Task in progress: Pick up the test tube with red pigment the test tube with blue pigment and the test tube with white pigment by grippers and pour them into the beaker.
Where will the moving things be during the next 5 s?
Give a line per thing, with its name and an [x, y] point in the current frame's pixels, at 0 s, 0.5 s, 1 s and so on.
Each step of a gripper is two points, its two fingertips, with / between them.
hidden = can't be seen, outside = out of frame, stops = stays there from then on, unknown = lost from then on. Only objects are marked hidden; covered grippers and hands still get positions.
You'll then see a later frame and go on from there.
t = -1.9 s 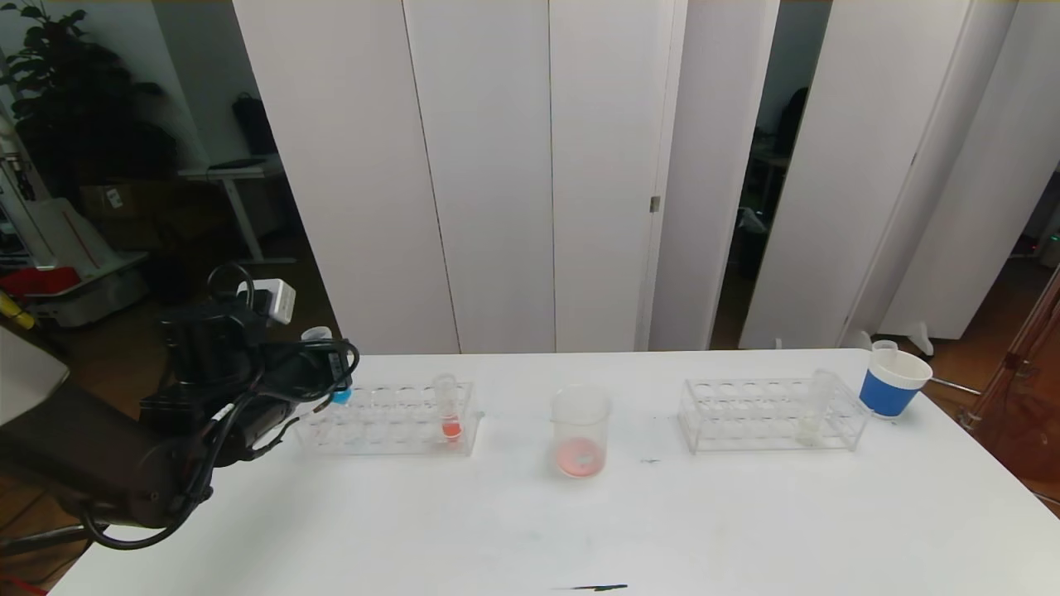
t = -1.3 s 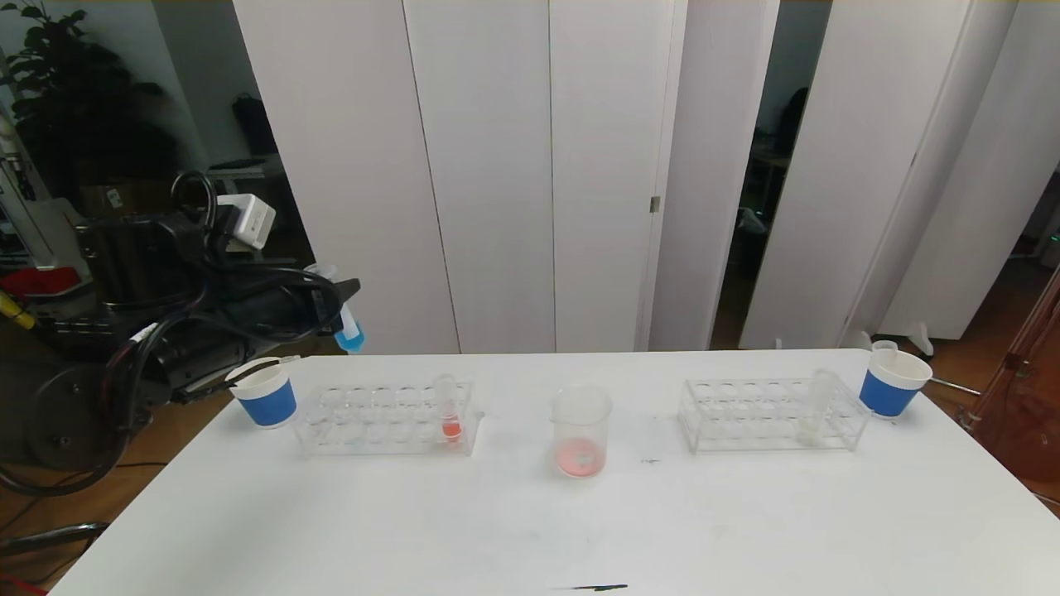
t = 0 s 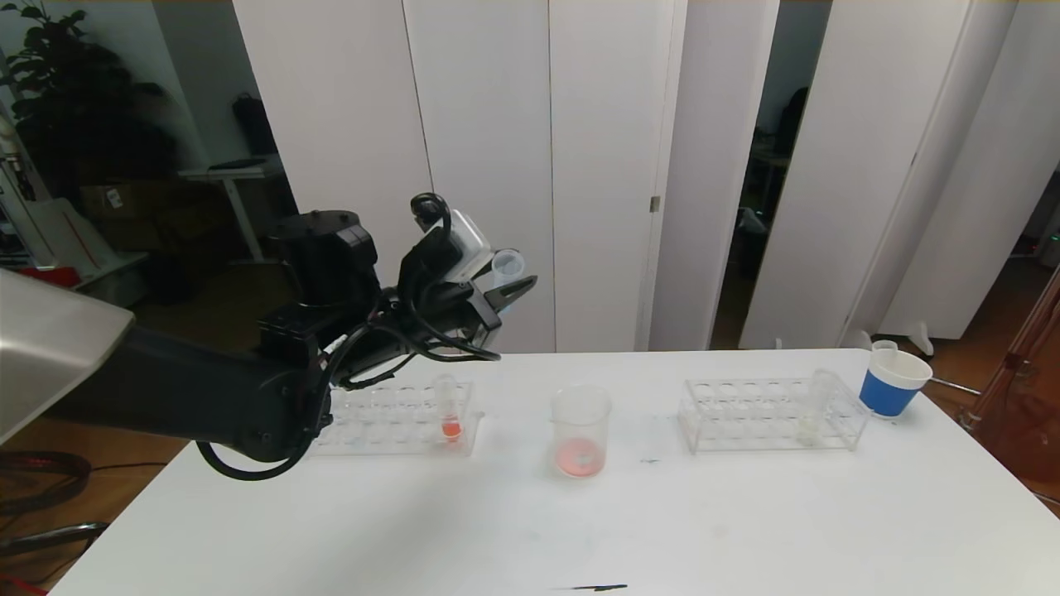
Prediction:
test tube with blue pigment: [502, 285] [534, 311] [565, 326] [576, 325] [565, 329] [565, 326] [566, 326] [566, 322] [565, 318] stops
robot's left gripper: [513, 250]/[529, 271] [544, 288]/[553, 312] [578, 303]/[584, 328] [594, 301]/[598, 323] [582, 313]/[585, 333] [582, 310]/[584, 329] [582, 312]/[585, 331] [581, 307]/[584, 325] [581, 304]/[583, 322] stops

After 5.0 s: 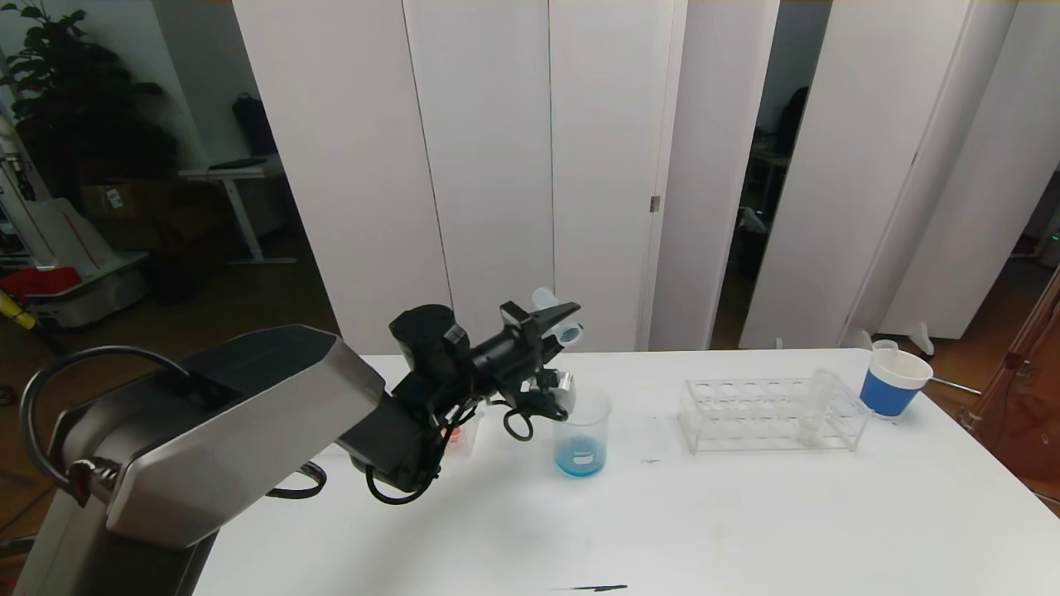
test tube with blue pigment: [556, 316] [528, 291] [468, 272] [396, 266] [316, 299] [261, 305] [230, 309] [254, 354] [265, 378] [272, 389] [273, 391]
robot's left gripper: [573, 301]/[576, 319] [536, 261]/[544, 281] [472, 227]/[490, 244] [386, 230]/[409, 239] [310, 276]/[334, 281] [243, 266]/[268, 269] [217, 282]/[242, 284] [243, 332]/[265, 333] [249, 347]/[270, 348] [222, 348]/[291, 350] [212, 333]/[284, 336]

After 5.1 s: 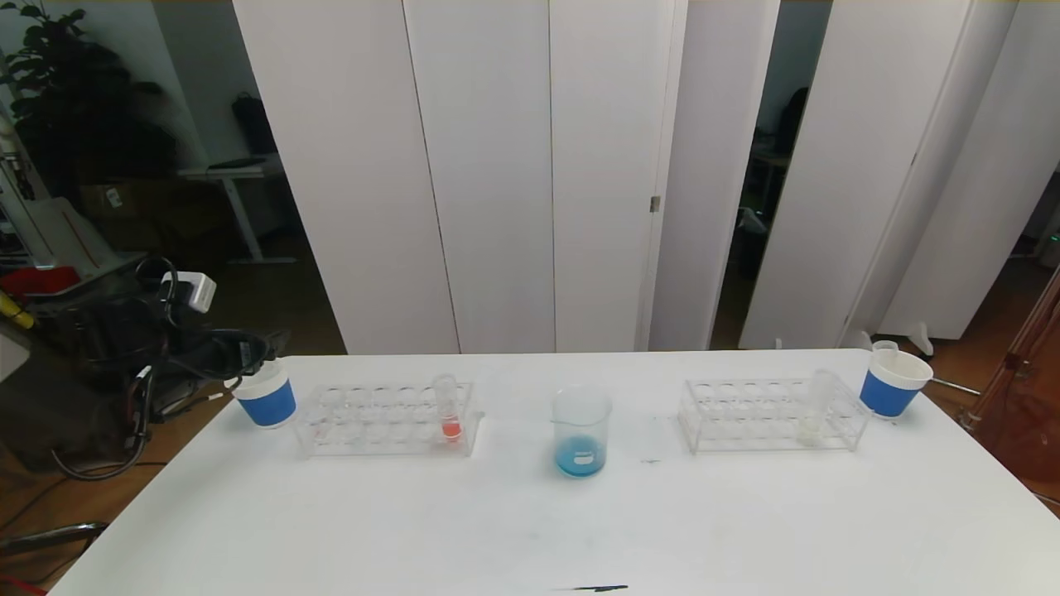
robot's left gripper: [208, 326]/[282, 330] [195, 322]/[283, 333] [132, 419]/[241, 440] [30, 582]/outside outside outside outside outside outside outside outside

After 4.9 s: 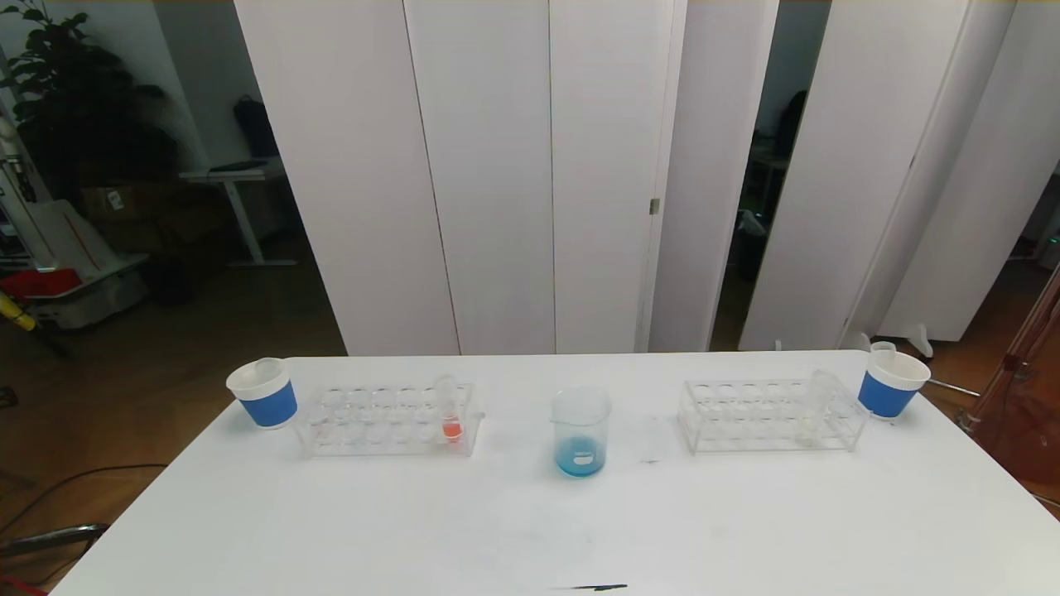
robot's left gripper: outside outside outside outside/[80, 390] [169, 308]/[269, 302] [301, 322]/[385, 314] [348, 376]/[428, 371] [369, 406]/[446, 400] [383, 399]/[457, 392] [392, 393]/[463, 385] [397, 389]/[464, 380]

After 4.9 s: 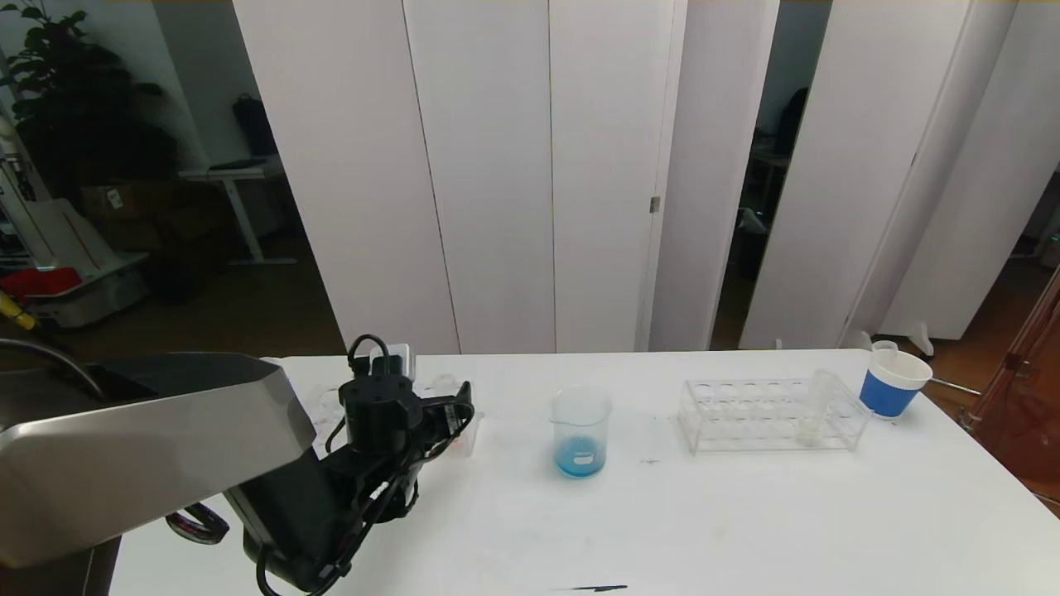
test tube with red pigment: [449, 409] [448, 409] [444, 411] [444, 410] [438, 394] [432, 379] [434, 360] [458, 329] [481, 302] [497, 297] [514, 291]
robot's left gripper: [396, 389]/[464, 381] [399, 385]/[465, 376] [423, 386]/[450, 383] [426, 385]/[448, 382] [425, 373]/[447, 370] [423, 356]/[445, 354] [413, 330]/[438, 329] [440, 293]/[464, 297] [489, 263]/[509, 279] [539, 281]/[552, 305] [541, 255]/[550, 281]

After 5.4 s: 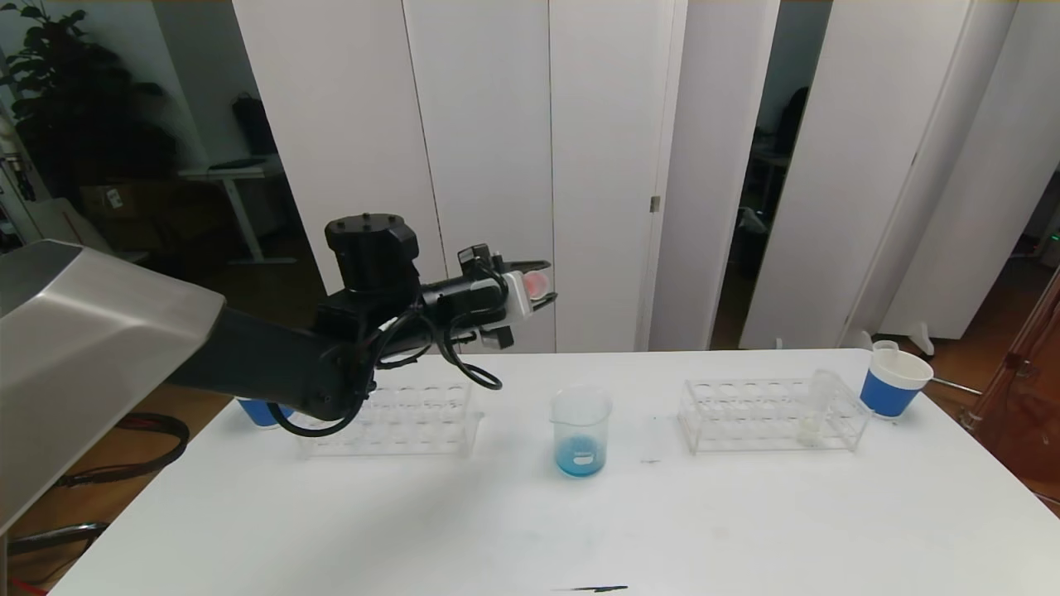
test tube with red pigment: [527, 286] [536, 293] [558, 310] [566, 325] [570, 315] [573, 305] [573, 303] [574, 300] [575, 298] [573, 292] [571, 286]
robot's left gripper: [542, 260]/[549, 286] [554, 266]/[560, 291] [577, 288]/[582, 311] [583, 306]/[587, 328] [586, 297]/[590, 319] [588, 286]/[592, 307] [590, 284]/[594, 305] [590, 281]/[595, 302] [591, 279]/[596, 299] [589, 270]/[594, 291] [588, 267]/[593, 288]

